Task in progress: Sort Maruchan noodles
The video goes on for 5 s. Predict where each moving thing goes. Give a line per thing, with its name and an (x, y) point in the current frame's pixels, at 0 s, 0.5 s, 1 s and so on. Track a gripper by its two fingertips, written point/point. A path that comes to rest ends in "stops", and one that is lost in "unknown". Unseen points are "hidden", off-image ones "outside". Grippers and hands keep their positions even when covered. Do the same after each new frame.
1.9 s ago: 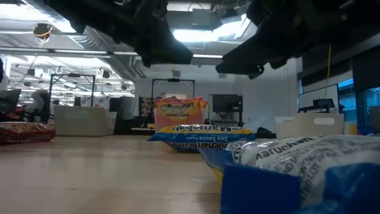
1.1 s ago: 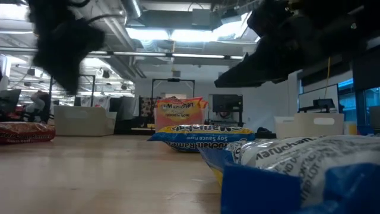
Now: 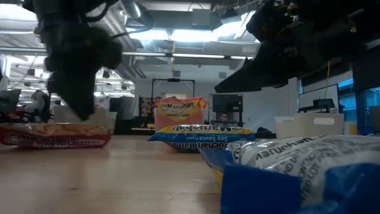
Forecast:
red roast beef ramen packet: (52, 136) (53, 136) (53, 136) (59, 134) (64, 132) (69, 130) (103, 83) (110, 69) (107, 78) (101, 94) (98, 108)
left gripper: (84, 119)/(91, 114) (81, 94)/(84, 92) (60, 128)/(63, 125) (66, 123)/(69, 121) (73, 119)/(76, 117) (80, 115)/(82, 113) (107, 70)/(108, 68) (112, 58)/(113, 55) (110, 70)/(111, 67) (103, 85)/(104, 83) (97, 102)/(98, 100)
right gripper: (215, 88)/(216, 90) (215, 89)/(216, 91) (215, 89)/(216, 91) (215, 89)/(216, 91) (215, 89)/(217, 91) (216, 89)/(217, 92) (216, 89)/(217, 92) (215, 88)/(216, 91) (212, 100)/(214, 105) (217, 108)/(217, 114) (217, 110)/(217, 113)

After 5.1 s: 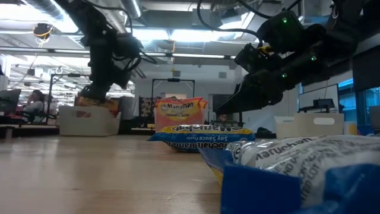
red roast beef ramen packet: (98, 111) (103, 106) (113, 112) (109, 114) (110, 115) (110, 118) (110, 118) (110, 118) (110, 118) (110, 118) (106, 119)
white plastic bin: (89, 121) (96, 121) stops
left gripper: (96, 105)/(97, 103) (99, 99)/(100, 97) (106, 105)/(107, 103) (101, 108)/(103, 106) (101, 109)/(103, 107) (102, 104)/(111, 103) (106, 98)/(115, 99) (110, 104)/(114, 103) (112, 107)/(114, 106) (113, 109)/(115, 107) (109, 114)/(111, 113)

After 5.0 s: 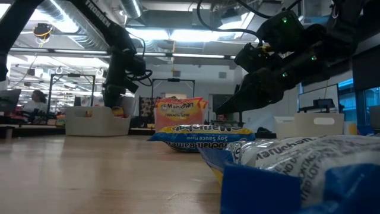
red roast beef ramen packet: (106, 119) (109, 118) (118, 112) (116, 115) stops
left gripper: (109, 114)/(111, 113) (111, 110)/(112, 108) (120, 101)/(121, 99) (121, 101)/(122, 99) (126, 94)/(125, 92) (151, 63)/(135, 61) (169, 38)/(140, 37) (158, 26)/(123, 37) (162, 12)/(127, 37) (159, 35)/(121, 45) (111, 20)/(81, 38)
right gripper: (216, 111)/(216, 113) (216, 111)/(216, 113) (216, 111)/(216, 113) (216, 111)/(216, 113) (215, 111)/(216, 113) (215, 111)/(216, 113) (215, 109)/(216, 112) (219, 80)/(213, 89) (219, 64)/(211, 76) stops

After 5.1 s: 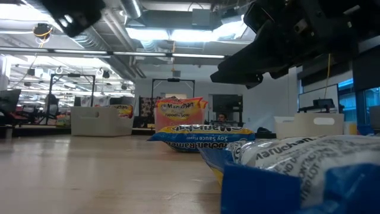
red roast beef ramen packet: hidden hidden hidden hidden hidden hidden hidden hidden hidden (77, 41) (134, 45)
blue soy sauce ramen packet: hidden hidden hidden hidden hidden hidden hidden hidden (3, 148) (11, 143) (7, 143)
left gripper: (100, 15)/(71, 36) outside outside outside outside outside outside outside outside outside (130, 5)/(123, 11)
right gripper: (218, 66)/(210, 78) (218, 67)/(211, 79) (218, 70)/(211, 81) (217, 74)/(211, 83) (216, 75)/(211, 84) (216, 76)/(211, 84) (216, 78)/(211, 85) (216, 78)/(211, 85) (215, 75)/(210, 82) (204, 54)/(201, 66) (170, 32)/(174, 43)

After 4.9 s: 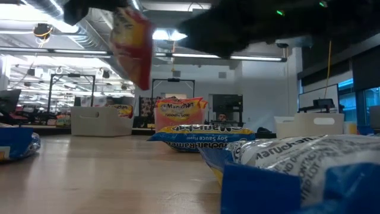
red roast beef ramen packet: (132, 46) (137, 44) (135, 42) (131, 49) (119, 81) (117, 91) (116, 94) (116, 97) (116, 97) (116, 98) (116, 95)
left gripper: (127, 6)/(121, 11) (137, 4)/(130, 8) (137, 1)/(128, 6) (131, 0)/(117, 7) (118, 3)/(94, 13) (126, 18)/(98, 24) (138, 36)/(109, 36) (143, 52)/(122, 49) (122, 61)/(137, 59) (122, 82)/(134, 66) (120, 83)/(125, 74)
right gripper: (178, 27)/(179, 43) (145, 45)/(157, 43) (145, 44)/(151, 44) (145, 51)/(150, 50) (142, 78)/(147, 77) (142, 84)/(146, 83) (142, 86)/(147, 85) (142, 87)/(147, 86) (142, 87)/(147, 86) (144, 86)/(149, 85) (158, 78)/(165, 78)

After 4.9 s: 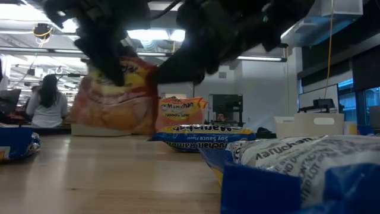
red roast beef ramen packet: hidden hidden (115, 118) (120, 117) (124, 118) stops
red roast beef ramen packet: (116, 98) (112, 81) (110, 88) (117, 106) (116, 110) (112, 117) stops
white plastic bin: (102, 121) (102, 121) (102, 121) (106, 121) (112, 122) stops
left gripper: (121, 85)/(126, 75) (117, 75)/(119, 70) (114, 85)/(116, 82) (121, 105)/(122, 102) (121, 112)/(123, 110) (118, 116)/(121, 114) (124, 102)/(126, 99) (151, 67)/(138, 68) (169, 40)/(144, 49) (159, 41)/(158, 61) (160, 44)/(163, 65)
right gripper: (151, 78)/(158, 77) (189, 78)/(193, 79) (214, 81)/(216, 83) (217, 88)/(220, 91) (217, 88)/(219, 91) (219, 81)/(216, 88) (219, 78)/(216, 87) (228, 74)/(223, 82) (265, 61)/(267, 74) outside outside

